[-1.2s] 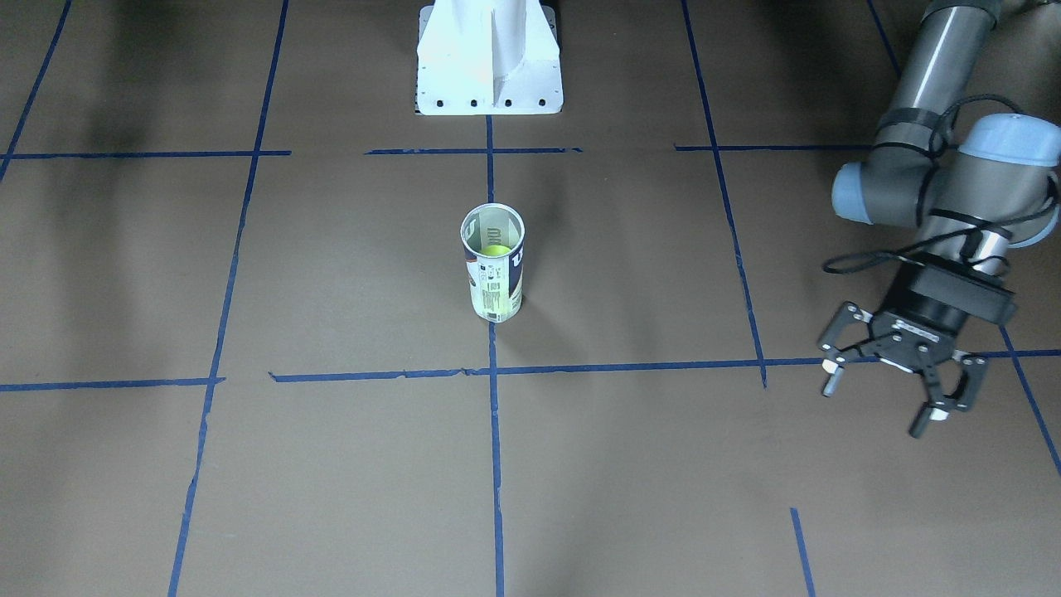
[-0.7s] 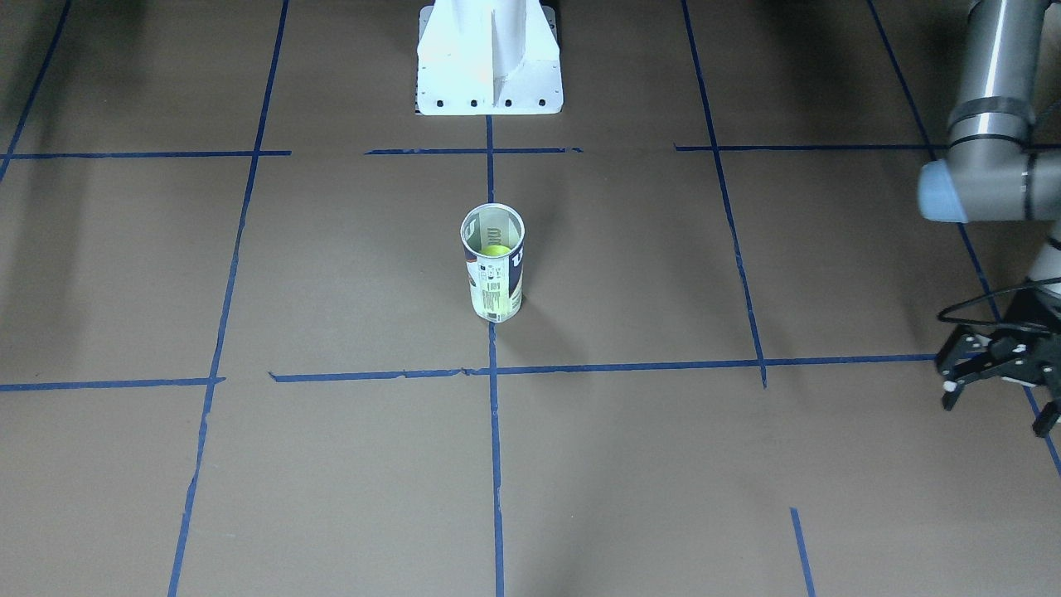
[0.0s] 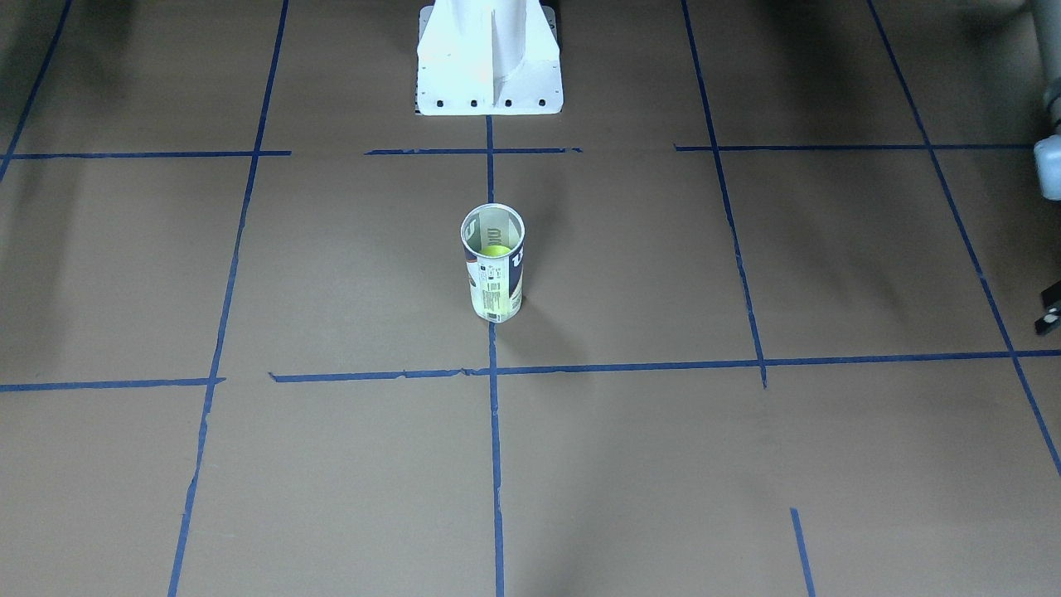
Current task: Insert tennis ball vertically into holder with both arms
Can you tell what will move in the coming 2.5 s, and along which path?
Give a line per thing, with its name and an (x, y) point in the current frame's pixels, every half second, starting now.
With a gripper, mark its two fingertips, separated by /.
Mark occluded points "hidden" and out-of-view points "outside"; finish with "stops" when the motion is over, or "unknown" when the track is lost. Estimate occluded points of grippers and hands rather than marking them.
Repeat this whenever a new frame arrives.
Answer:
robot's left gripper: outside/(1052, 327) outside outside outside outside outside

